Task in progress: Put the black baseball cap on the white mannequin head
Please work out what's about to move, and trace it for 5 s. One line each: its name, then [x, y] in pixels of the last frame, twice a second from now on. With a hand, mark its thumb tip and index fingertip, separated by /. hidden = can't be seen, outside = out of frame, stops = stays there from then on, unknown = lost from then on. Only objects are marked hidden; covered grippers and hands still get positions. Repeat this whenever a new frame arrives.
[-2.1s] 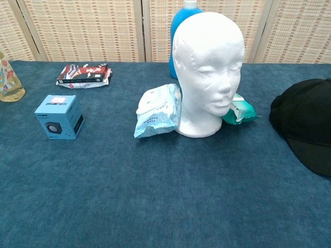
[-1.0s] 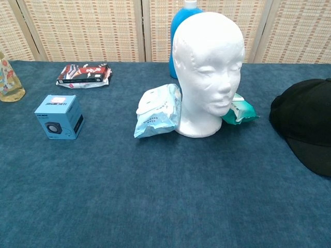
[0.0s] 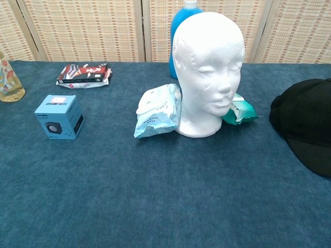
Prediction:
black baseball cap: [322, 126] [322, 126] [322, 126] [322, 126] [322, 126] [322, 125] [321, 120] [320, 102] [320, 89] [321, 86] [323, 80]

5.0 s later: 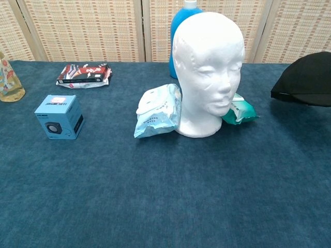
black baseball cap: [323, 80] [326, 75] [329, 72] [327, 60] [312, 18] [281, 3] [245, 1] [222, 9] [216, 21] [215, 30] [213, 35]
right robot hand: outside outside outside outside outside outside outside outside [232, 4]/[234, 1] [235, 28]/[238, 13] [233, 60]/[238, 51]

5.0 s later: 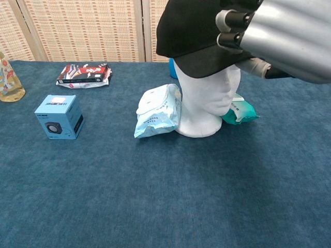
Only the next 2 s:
black baseball cap: [213, 35] [220, 48] [220, 50] stops
right robot hand: [233, 60]/[238, 51] [245, 73]/[248, 63] [258, 88]/[242, 65] [297, 100]/[245, 25] outside

